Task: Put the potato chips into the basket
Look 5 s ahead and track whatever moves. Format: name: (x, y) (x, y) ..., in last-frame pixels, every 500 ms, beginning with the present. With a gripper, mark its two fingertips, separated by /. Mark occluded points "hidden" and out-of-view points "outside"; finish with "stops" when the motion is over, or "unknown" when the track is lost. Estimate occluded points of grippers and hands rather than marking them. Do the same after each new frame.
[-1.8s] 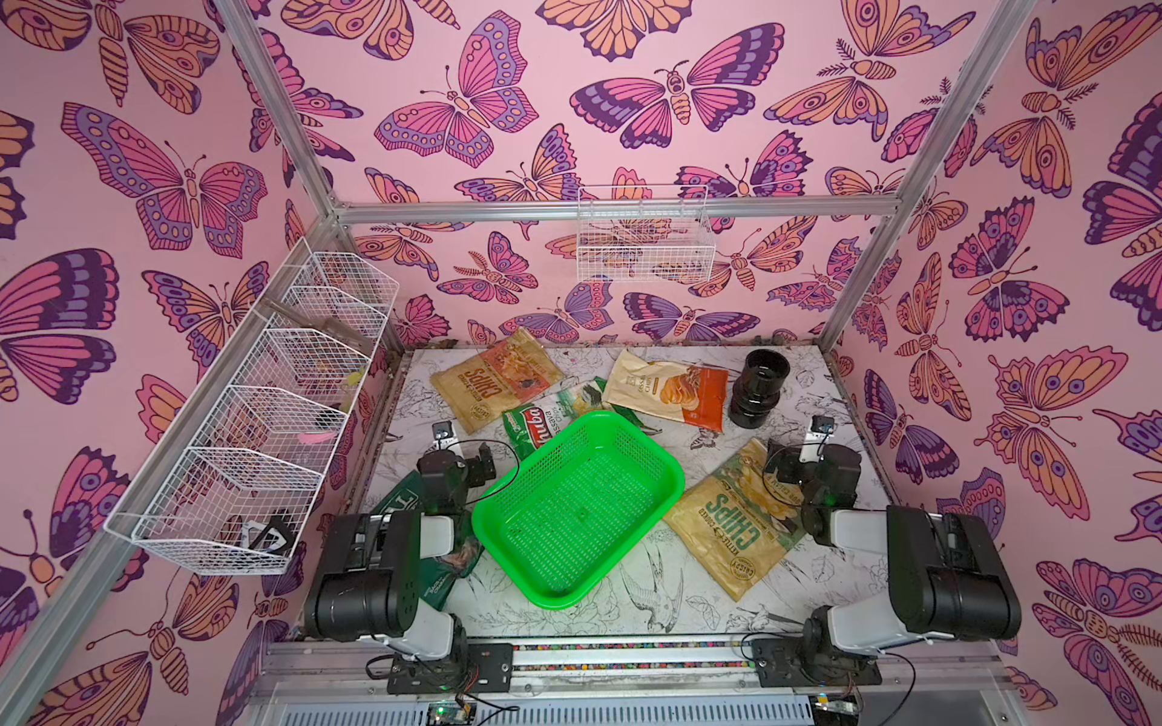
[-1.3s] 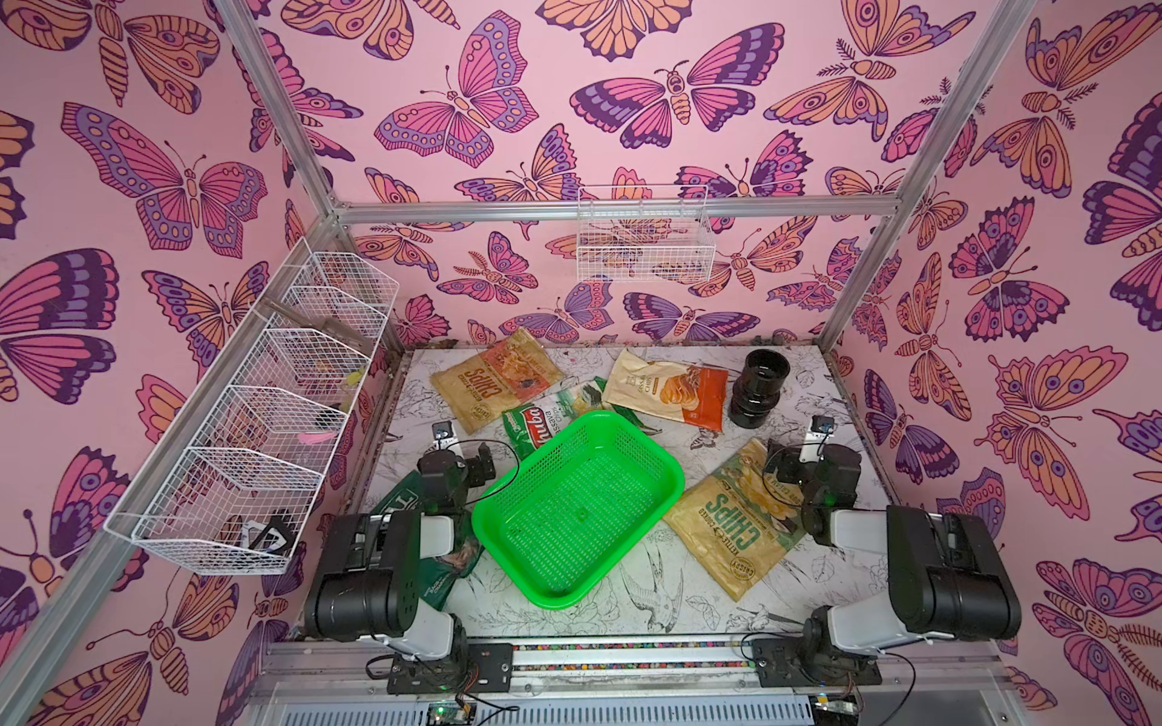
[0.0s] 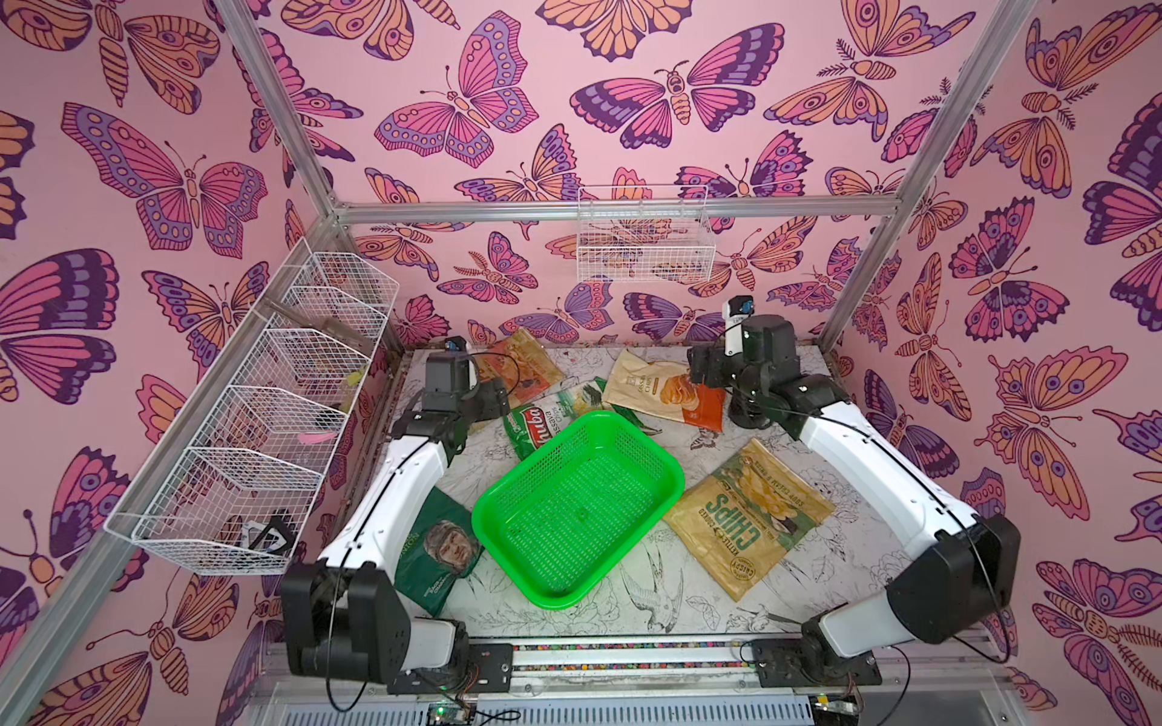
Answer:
green and white Chuba chips bag: (568, 421) (568, 421) (568, 421) (568, 421) (568, 421) (568, 420) (568, 416) (563, 408) (556, 392) (561, 382) (573, 421)
robot's left gripper: (467, 396)/(505, 389) (502, 413)/(533, 407) (513, 432)/(541, 426) (521, 440)/(538, 437) (517, 440)/(538, 437) (520, 436)/(533, 434) (525, 434)/(527, 434) (524, 417)/(525, 417) (514, 395)/(516, 394) (515, 395)/(516, 394) (536, 447)/(537, 447)
robot's right gripper: (688, 353)/(730, 352) (667, 378)/(705, 376) (663, 374)/(702, 371) (664, 378)/(703, 374) (664, 379)/(702, 376) (661, 383)/(699, 380) (661, 383)/(698, 381) (661, 381)/(698, 380) (663, 375)/(700, 375) (663, 377)/(700, 379) (669, 375)/(704, 384)

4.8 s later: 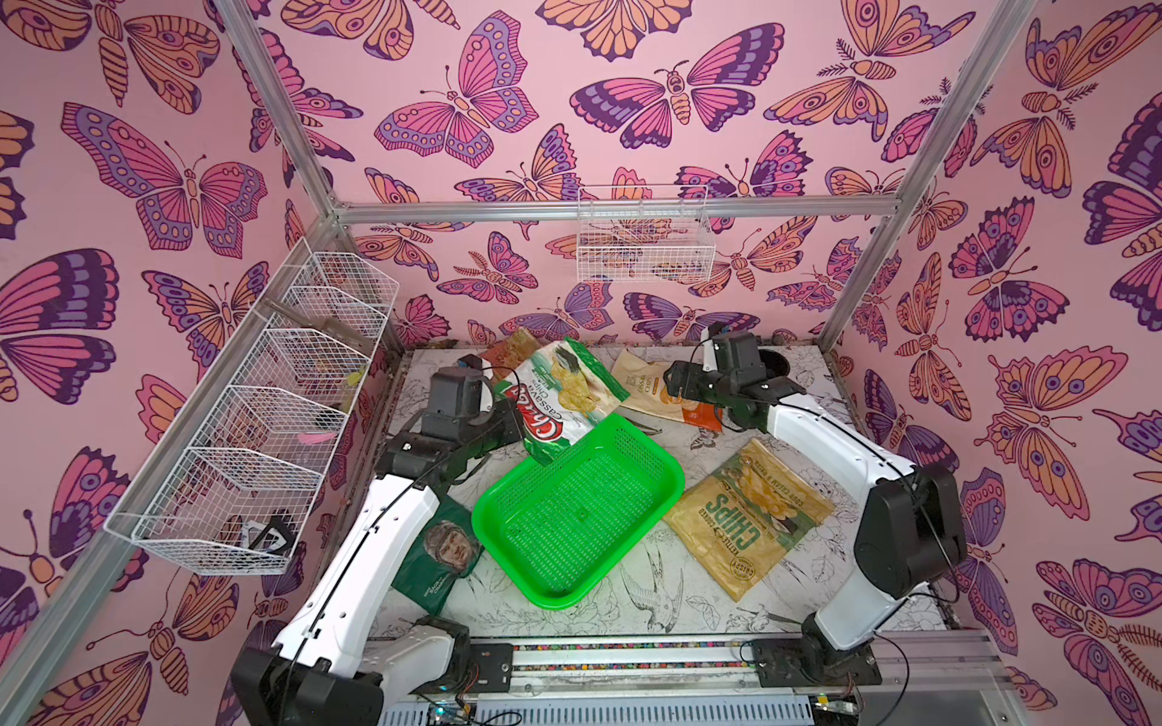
green and white Chuba chips bag: (561, 399) (592, 454) (597, 474) (592, 489) (581, 505) (579, 519) stops
robot's left gripper: (520, 417)/(522, 416) (550, 469)/(551, 469) (552, 489)/(554, 488) (548, 505)/(550, 504) (539, 514)/(554, 508) (532, 512)/(555, 503) (538, 458)/(564, 458) (548, 432)/(573, 441) stops
robot's right gripper: (665, 376)/(700, 383) (671, 375)/(705, 386) (668, 376)/(701, 388) (664, 378)/(696, 391) (663, 378)/(694, 392) (664, 384)/(696, 398) (698, 426)/(735, 442) (718, 466)/(750, 481) (718, 473)/(741, 488) (729, 482)/(731, 483) (744, 479)/(746, 479)

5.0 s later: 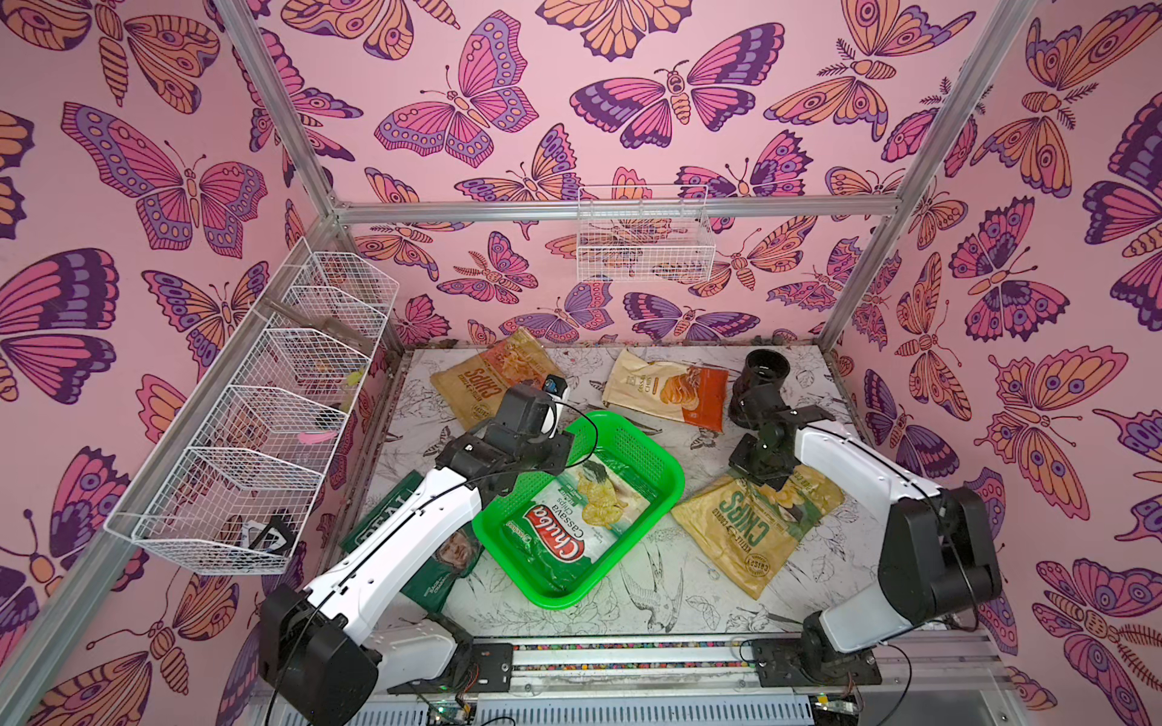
tan chips bag with green lettering: (759, 515) (777, 465) (678, 440) (626, 449) (608, 471) (588, 484) (575, 491) (572, 495) (577, 499) stops
robot's left gripper: (546, 432)/(571, 442) (536, 429)/(562, 439) (502, 416)/(533, 424) (425, 414)/(463, 411) (413, 414)/(452, 408) stops
robot's right gripper: (746, 477)/(748, 478) (766, 427)/(768, 428) (672, 411)/(674, 410) (623, 485)/(622, 483) (617, 504)/(616, 502) (602, 505)/(601, 504) (591, 506)/(590, 505) (612, 512)/(587, 488) (556, 453)/(562, 421) (549, 482)/(569, 466) (564, 504)/(586, 487)

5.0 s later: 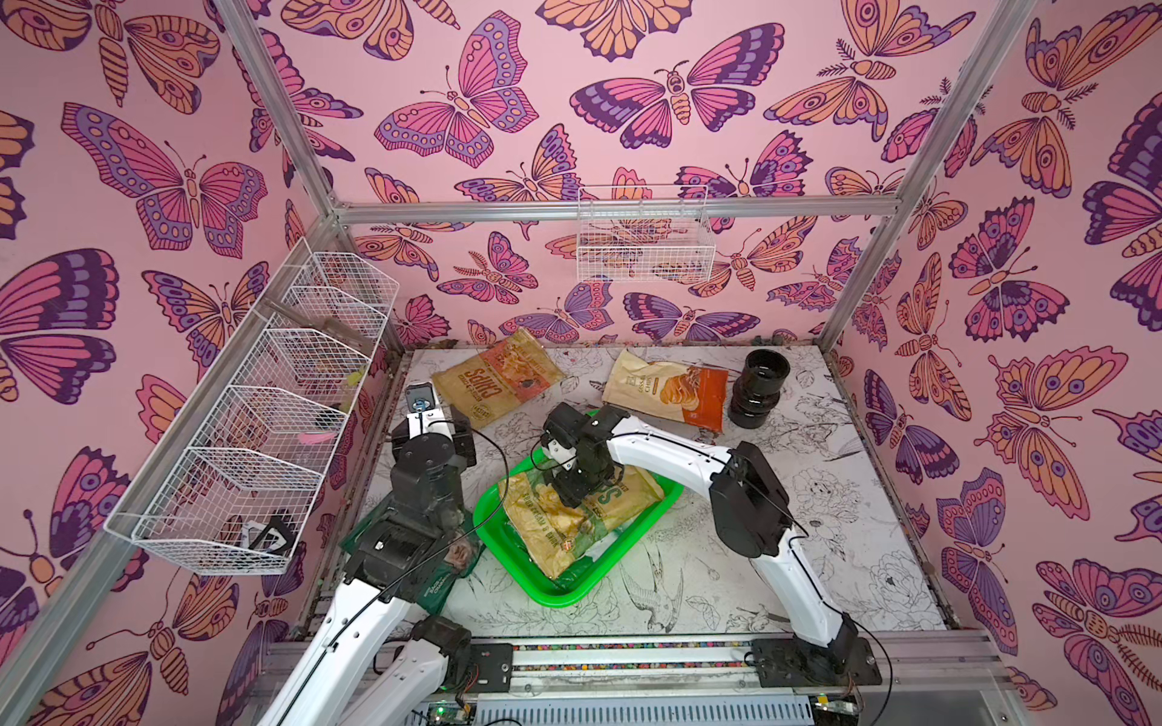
tan chips bag with red lettering: (496, 379) (496, 379) (496, 379) (496, 379) (496, 379) (496, 379) (496, 379) (498, 378) (510, 378) stops
robot's left gripper: (415, 413)/(452, 407) (416, 413)/(453, 407) (417, 413)/(454, 407) (429, 414)/(467, 408) (438, 389)/(467, 374) (456, 391)/(479, 374) (453, 406)/(472, 388) (464, 403)/(471, 396) (472, 396)/(473, 396) (491, 376)/(491, 376) (490, 360)/(490, 359)
robot's right gripper: (564, 504)/(586, 486) (542, 473)/(567, 458) (547, 494)/(571, 478) (549, 484)/(574, 466) (592, 442)/(622, 429) (621, 428)/(651, 423) (623, 432)/(652, 426) (621, 433)/(650, 427) (621, 433)/(650, 428) (623, 427)/(652, 422) (627, 426)/(656, 420)

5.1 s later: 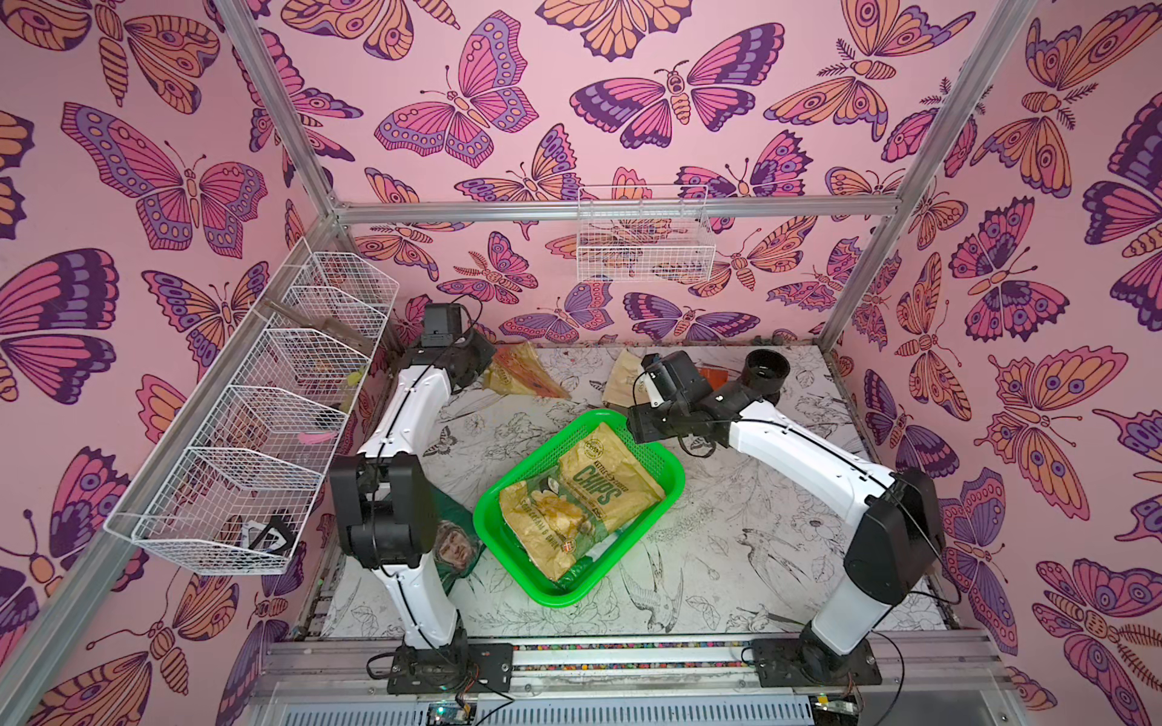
tan chips bag with red lettering: (516, 372) (514, 367) (530, 370) (562, 417) (577, 456) (580, 475) (579, 495) (578, 506) stops
robot's left gripper: (490, 354)/(490, 354) (488, 349)/(489, 349) (500, 354)/(500, 354) (539, 401)/(539, 400) (552, 458)/(552, 457) (545, 487)/(545, 487) (509, 490)/(525, 468) (446, 494)/(465, 473) (451, 496)/(473, 476) (446, 499)/(472, 478) (461, 498)/(491, 482)
robot's right gripper: (628, 426)/(657, 420) (633, 420)/(662, 417) (656, 407)/(685, 410) (670, 402)/(698, 407) (676, 403)/(704, 409) (667, 412)/(694, 418) (600, 430)/(627, 423) (533, 491)/(555, 473) (539, 530)/(558, 505) (545, 521)/(569, 500) (593, 423)/(622, 422)

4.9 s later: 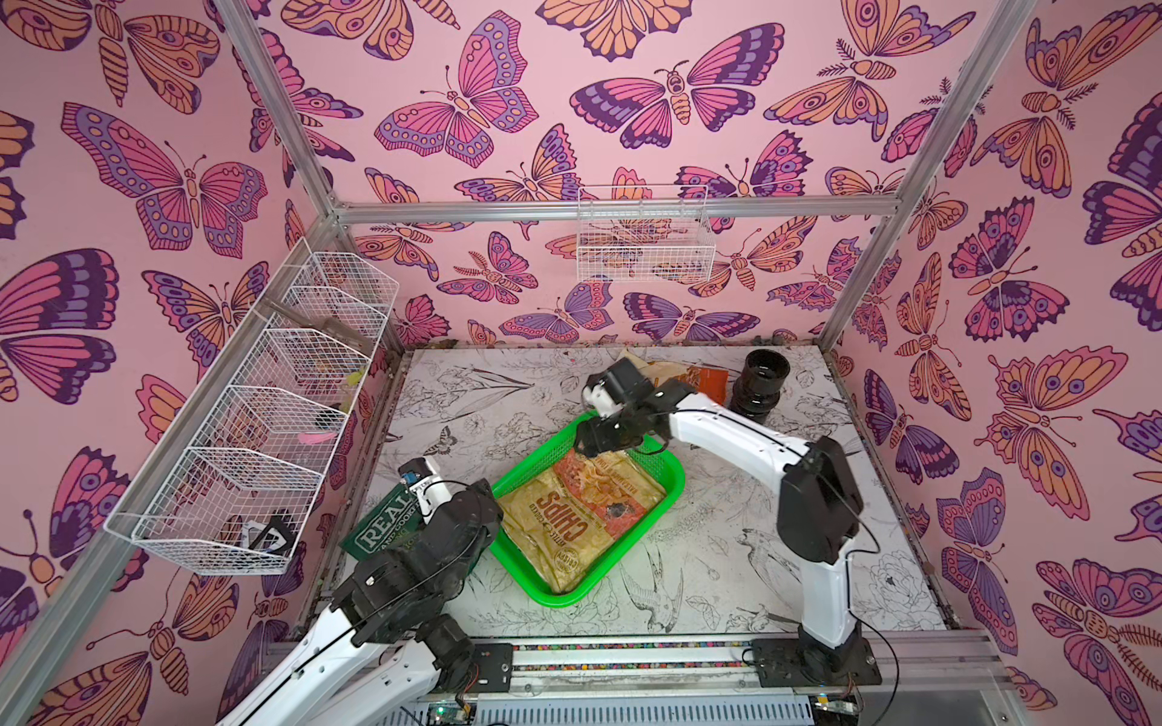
cream and orange chips bag: (666, 388) (666, 388) (666, 388) (666, 388) (666, 388) (665, 386) (665, 385) (663, 379) (666, 370) (647, 380) (625, 393)
robot's left gripper: (457, 499)/(486, 482) (496, 480)/(531, 476) (517, 470)/(551, 469) (517, 464)/(552, 463) (514, 463)/(549, 462) (509, 463)/(545, 461) (501, 465)/(536, 462) (496, 463)/(532, 459) (491, 462)/(527, 457) (486, 460)/(522, 455) (477, 458)/(513, 452)
robot's right gripper: (575, 449)/(605, 442) (660, 384)/(693, 390) (681, 410)/(710, 424) (699, 408)/(719, 431) (698, 410)/(715, 432) (686, 421)/(705, 445) (681, 408)/(698, 431) (689, 406)/(690, 407) (695, 363)/(696, 363) (696, 347)/(696, 348) (663, 369)/(663, 369)

